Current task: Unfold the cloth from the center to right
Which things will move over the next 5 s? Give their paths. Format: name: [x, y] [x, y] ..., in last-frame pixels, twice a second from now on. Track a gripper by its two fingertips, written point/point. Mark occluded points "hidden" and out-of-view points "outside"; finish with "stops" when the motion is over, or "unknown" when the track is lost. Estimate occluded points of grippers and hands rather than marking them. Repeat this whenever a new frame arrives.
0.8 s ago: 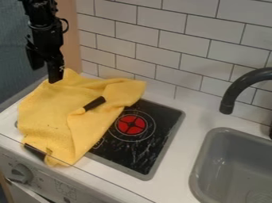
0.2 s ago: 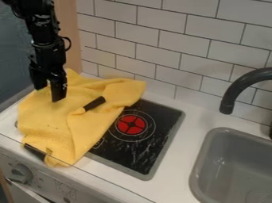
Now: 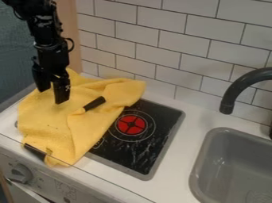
yellow cloth: [72, 113] [72, 113] [72, 113] [72, 112] [71, 112] [71, 112] [72, 112] [81, 115] [101, 122] [103, 123] [105, 123]
black robot gripper: [44, 90]/[62, 102] [65, 85]/[82, 99] [78, 87]/[94, 102] [83, 99]/[96, 111] [87, 105]/[94, 111] [88, 105]/[93, 108] [96, 97]/[101, 100] [123, 95]/[128, 98] [155, 112]/[159, 115] [158, 120]/[169, 129] [157, 124]/[176, 139]

